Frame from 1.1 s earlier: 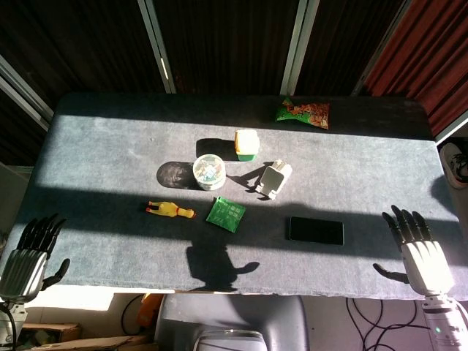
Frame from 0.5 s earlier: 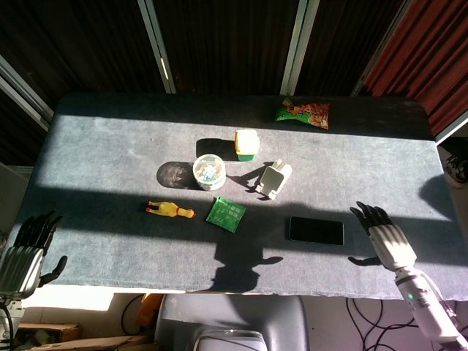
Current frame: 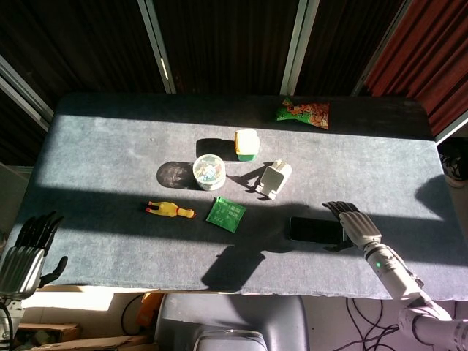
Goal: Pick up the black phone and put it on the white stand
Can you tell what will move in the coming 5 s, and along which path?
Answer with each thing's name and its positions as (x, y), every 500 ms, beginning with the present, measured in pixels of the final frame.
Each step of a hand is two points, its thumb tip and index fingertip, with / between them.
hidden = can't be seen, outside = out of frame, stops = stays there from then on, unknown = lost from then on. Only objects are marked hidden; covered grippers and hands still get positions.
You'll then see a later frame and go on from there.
black phone: (317, 231) (317, 231) (317, 231) (317, 231) (317, 231) (317, 230) (317, 228) (317, 227) (318, 227) (320, 224) (326, 214)
left robot hand: (66, 257)/(63, 216) (66, 258)/(64, 218) (65, 259)/(64, 219) (65, 261)/(63, 220) (64, 262)/(62, 221) (66, 263)/(65, 223) (68, 265)/(68, 225) (67, 266)/(67, 225) (64, 266)/(63, 226) (62, 266)/(60, 226) (61, 265)/(58, 225)
right robot hand: (325, 248)/(322, 205) (321, 245)/(319, 212) (322, 244)/(320, 212) (324, 243)/(322, 209) (318, 245)/(316, 212) (317, 244)/(316, 213) (316, 243)/(315, 212) (316, 243)/(315, 213) (317, 242)/(315, 213) (318, 239)/(315, 210) (324, 228)/(320, 200)

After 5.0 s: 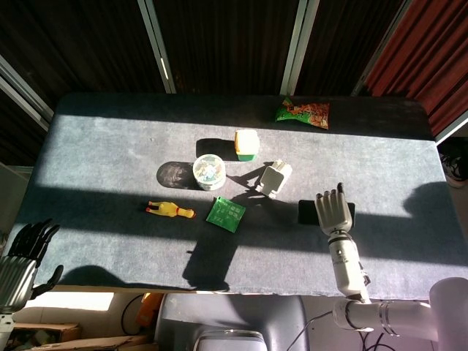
black phone: (326, 214) (321, 181) (290, 171) (282, 168) (282, 169) (280, 171) (278, 173) stops
right robot hand: (324, 228)/(320, 200) (325, 196)/(314, 167) (301, 179)/(283, 158) (296, 174)/(274, 156) (296, 175)/(275, 157) (293, 178)/(272, 159) (290, 180)/(270, 161) (289, 182)/(269, 163) (289, 182)/(266, 161) (287, 183)/(259, 159) (293, 207)/(268, 167)

